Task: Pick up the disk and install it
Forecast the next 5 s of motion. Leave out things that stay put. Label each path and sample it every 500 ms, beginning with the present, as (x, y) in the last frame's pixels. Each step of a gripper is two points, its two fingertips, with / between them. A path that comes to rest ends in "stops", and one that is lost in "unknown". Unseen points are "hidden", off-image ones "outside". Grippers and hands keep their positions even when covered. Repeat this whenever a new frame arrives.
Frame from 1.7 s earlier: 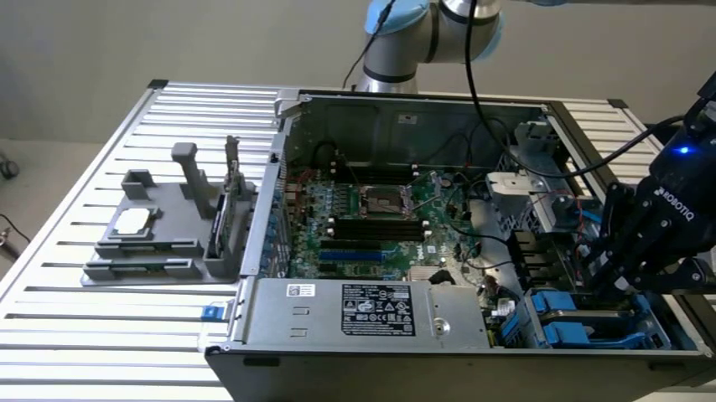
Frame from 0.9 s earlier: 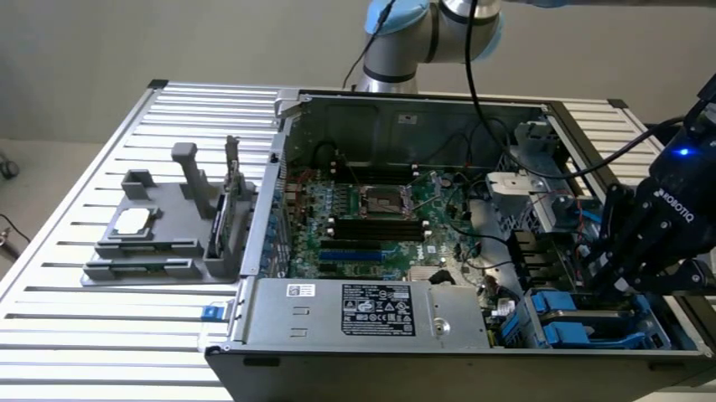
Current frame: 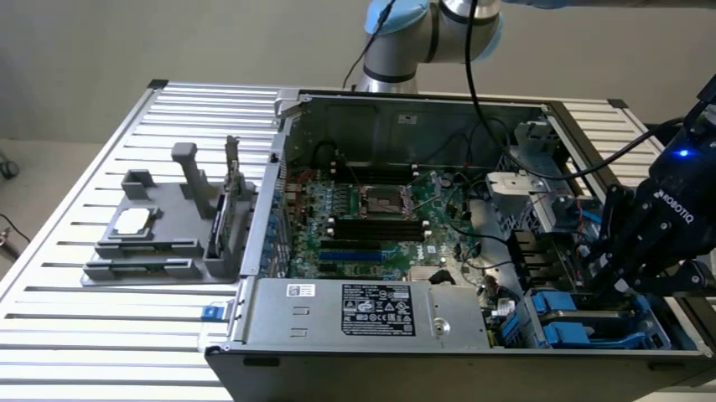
gripper: (595, 301)/(592, 296) (595, 301)/(592, 296) (595, 302)/(592, 295) (600, 303)/(593, 290) (610, 293)/(603, 281) (624, 283)/(615, 270) (632, 276)/(623, 263) (631, 273)/(622, 260) (619, 264)/(611, 252) (609, 258)/(601, 246) (604, 260)/(597, 248)

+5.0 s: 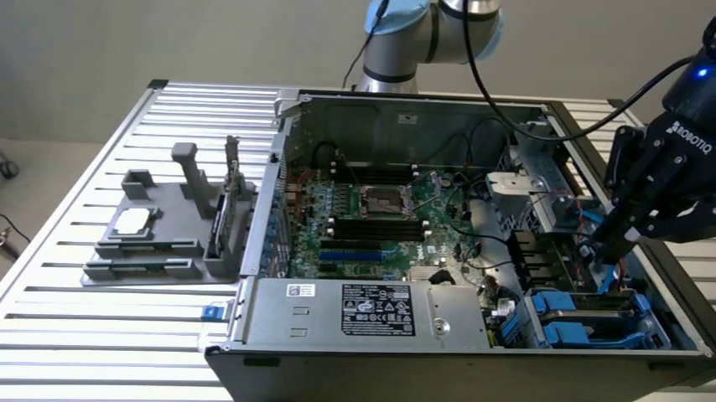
gripper: (604, 260)/(597, 248) (600, 261)/(593, 250) (597, 262)/(590, 251) (596, 263)/(589, 252) (595, 264)/(588, 253) (593, 264)/(587, 254) (590, 261)/(587, 256) (589, 261)/(586, 256) (585, 260)/(582, 255) (579, 260)/(576, 255) (579, 261)/(576, 257)

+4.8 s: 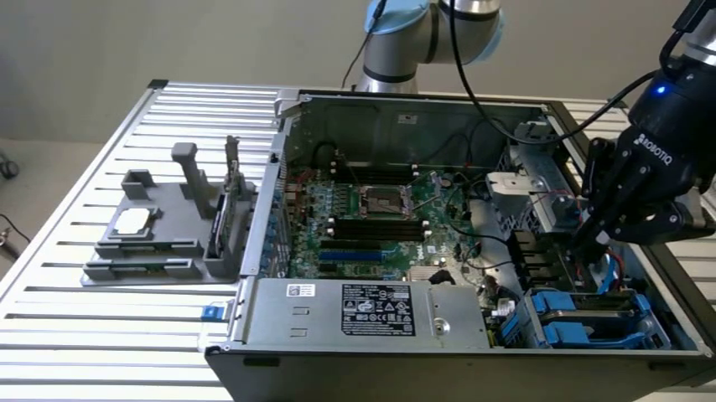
gripper: (579, 260)/(576, 255) (580, 266)/(577, 261) (581, 270)/(578, 265) (581, 275)/(578, 270) (581, 281)/(578, 276) (583, 288)/(580, 282) (585, 293)/(582, 288) stops

